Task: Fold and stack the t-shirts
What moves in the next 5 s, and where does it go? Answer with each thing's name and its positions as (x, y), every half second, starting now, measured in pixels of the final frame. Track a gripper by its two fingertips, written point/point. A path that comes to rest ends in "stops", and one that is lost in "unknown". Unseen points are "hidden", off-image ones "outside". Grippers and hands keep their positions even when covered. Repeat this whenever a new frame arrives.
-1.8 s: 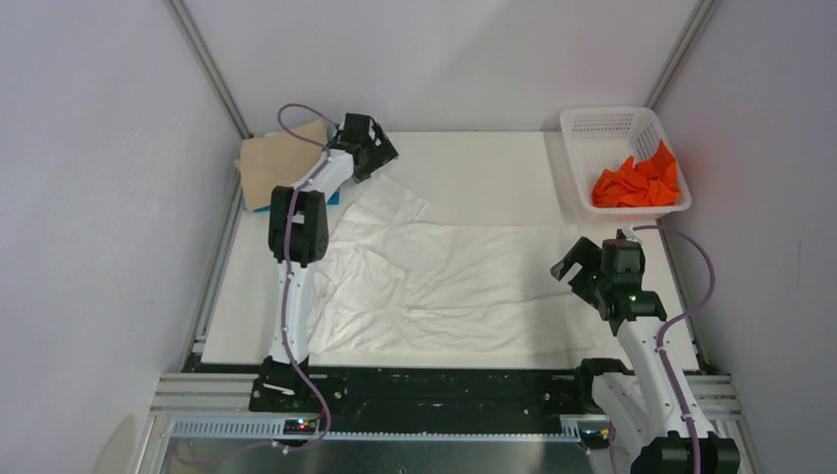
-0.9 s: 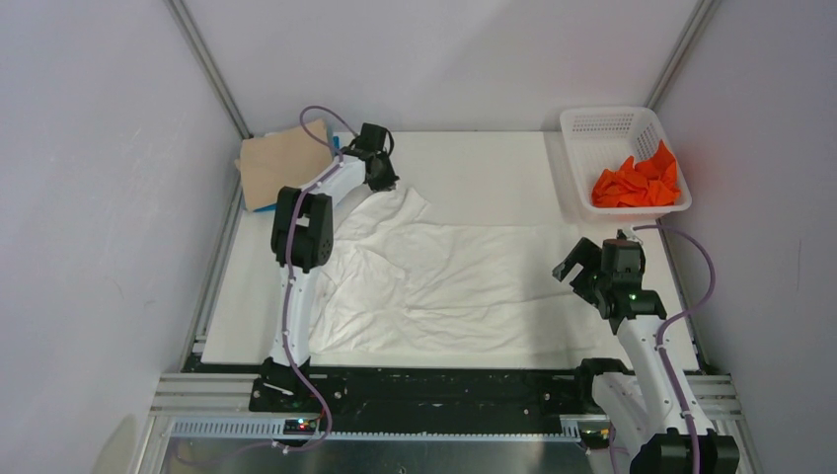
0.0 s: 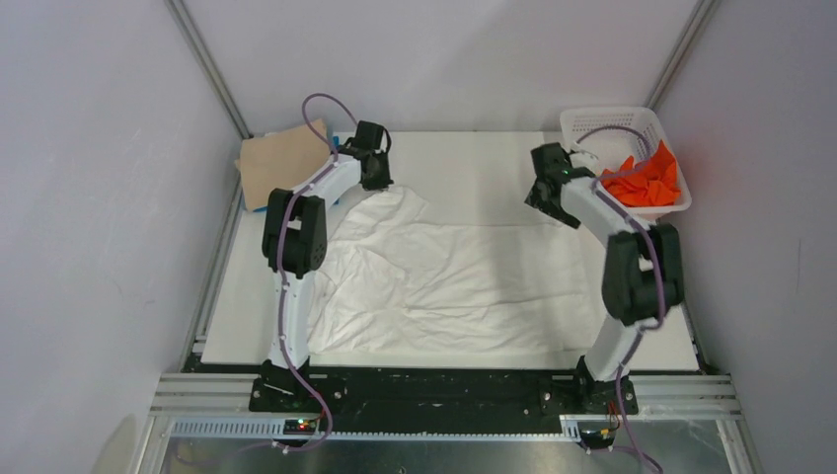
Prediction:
white t-shirt: (442, 283) (442, 283) (442, 283) (442, 283) (442, 284) (445, 291) (446, 299) (447, 303) stops
robot's left gripper: (387, 188)/(387, 188) (385, 190)/(385, 190) (383, 186)/(383, 186) (381, 184)/(381, 184) (377, 194)/(377, 194) (367, 235)/(367, 235) (351, 262)/(351, 262) (341, 285)/(341, 285) (333, 330)/(357, 317) (341, 303)/(372, 288) (366, 340)/(392, 327)
robot's right gripper: (542, 206)/(572, 221) (539, 216)/(567, 224) (563, 230)/(578, 236) (572, 235)/(572, 236) (564, 235)/(564, 235) (565, 248)/(565, 248) (572, 255)/(572, 255) (574, 261)/(574, 261) (573, 273)/(597, 283) (539, 262)/(575, 279) (504, 268)/(536, 281)

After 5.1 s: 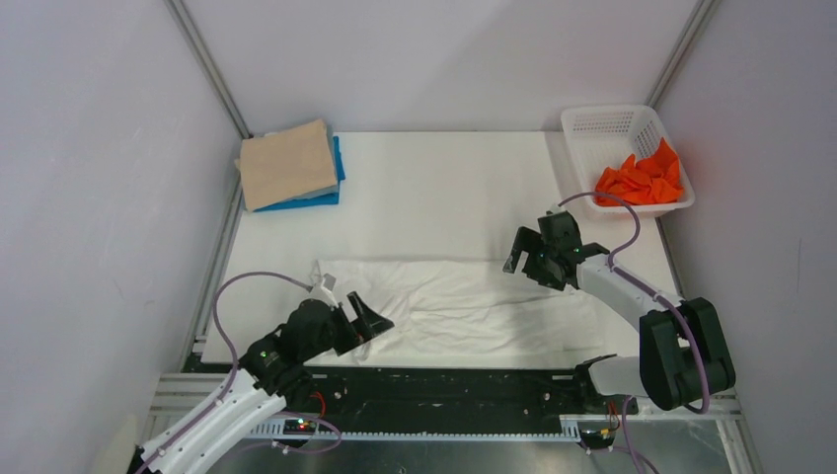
white t-shirt: (450, 306) (449, 308) (455, 291) (457, 270) stops
robot's left gripper: (367, 337)/(391, 324) (358, 301)/(389, 284) (388, 239)/(417, 223) (462, 174)/(480, 153) (446, 153)/(459, 129) (447, 149)/(468, 129) (422, 315)/(453, 322) (423, 372)/(448, 381) (442, 371)/(442, 371) (436, 375)/(436, 375) (425, 387)/(425, 387)
robot's right gripper: (506, 268)/(539, 280) (507, 269)/(540, 282) (495, 284)/(527, 297) (436, 330)/(465, 334) (451, 302)/(485, 309) (495, 305)/(530, 315) (507, 341)/(538, 350) (503, 351)/(531, 361) (504, 356)/(529, 365) (510, 372)/(510, 372) (512, 380)/(512, 380)

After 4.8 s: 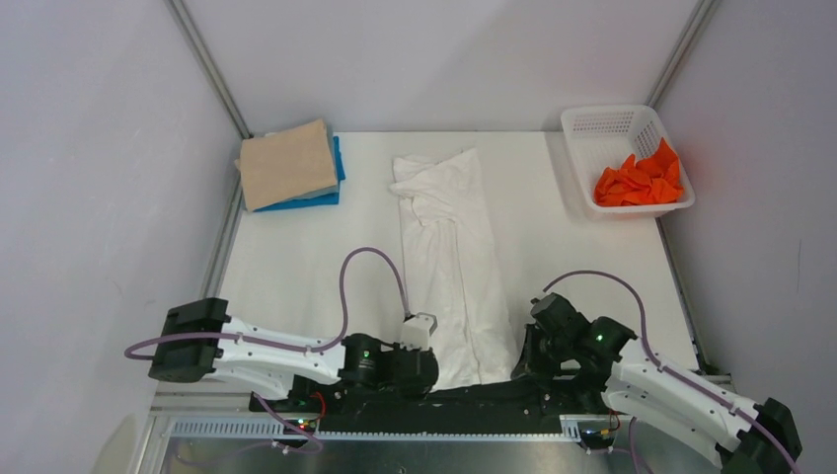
white t-shirt: (454, 270) (451, 261) (449, 236) (447, 228) stops
robot's left gripper: (426, 385)/(426, 385) (426, 348)/(426, 348) (418, 274)/(418, 274) (411, 240)/(411, 240) (393, 233)/(422, 228) (360, 243)/(394, 233) (355, 289)/(387, 277) (370, 299)/(401, 289) (408, 300)/(420, 296) (412, 295)/(412, 295) (409, 295)/(409, 295)
robot's right gripper: (514, 378)/(514, 378) (499, 357)/(499, 357) (483, 266)/(483, 266) (479, 226)/(479, 226) (476, 213)/(486, 222) (446, 227)/(475, 234) (413, 227)/(441, 233) (431, 192)/(459, 201) (500, 255)/(527, 271) (501, 270)/(523, 284) (495, 291)/(496, 291)

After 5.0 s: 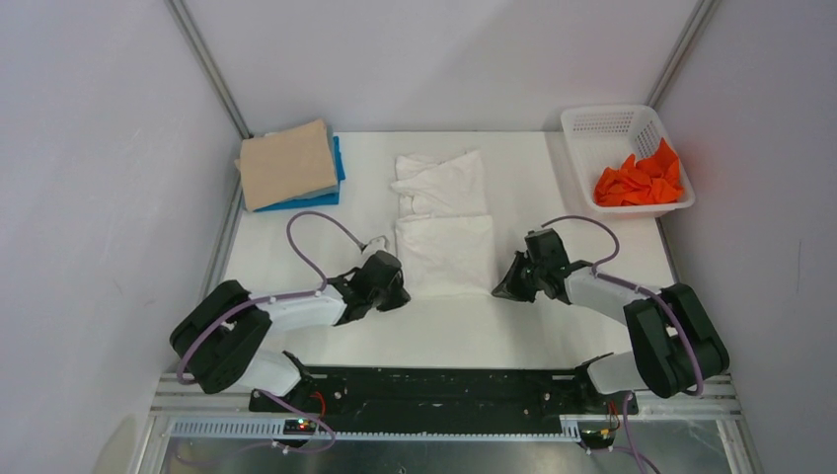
white t-shirt: (443, 225) (433, 274) (433, 267) (432, 255) (433, 245) (433, 232) (430, 223) (422, 219) (425, 220) (431, 227) (437, 242)
robot's left gripper: (408, 297)/(408, 297) (404, 359)/(404, 359) (405, 332)/(405, 332) (379, 261)/(379, 261) (373, 216)/(373, 216) (375, 199)/(375, 199) (375, 198)/(375, 198) (357, 189)/(386, 176) (396, 227)/(423, 215) (399, 250)/(423, 238) (382, 282)/(408, 273)
robot's right gripper: (495, 292)/(495, 292) (495, 346)/(495, 346) (492, 326)/(492, 326) (486, 250)/(486, 250) (483, 204)/(483, 204) (476, 184)/(476, 184) (464, 177)/(465, 178) (456, 160)/(478, 177) (429, 201)/(448, 218) (445, 217)/(460, 235) (452, 243)/(471, 259)

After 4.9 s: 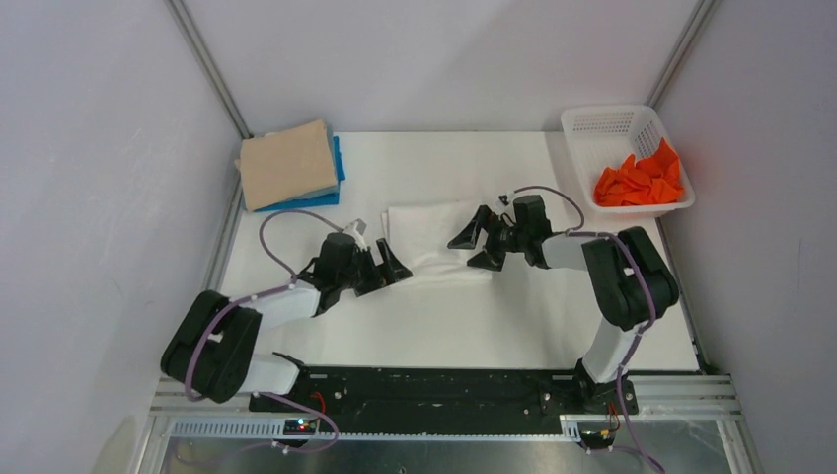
white t-shirt: (437, 242) (438, 244) (438, 244) (432, 238) (388, 211) (337, 168) (327, 153) (316, 125) (303, 132) (297, 146) (292, 158)
robot's left gripper: (385, 282)/(410, 272) (368, 244)/(399, 233) (386, 245)/(410, 239) (403, 241)/(403, 241) (360, 187)/(360, 187) (318, 145)/(318, 145) (315, 127)/(315, 127) (302, 95)/(302, 95) (285, 105)/(285, 105) (265, 132)/(265, 132) (231, 144)/(267, 142)
robot's right gripper: (450, 243)/(468, 260) (489, 225)/(516, 237) (512, 237)/(543, 250) (520, 240)/(551, 254) (524, 239)/(555, 252) (524, 238)/(556, 250) (527, 238)/(559, 251) (533, 241)/(565, 255) stops

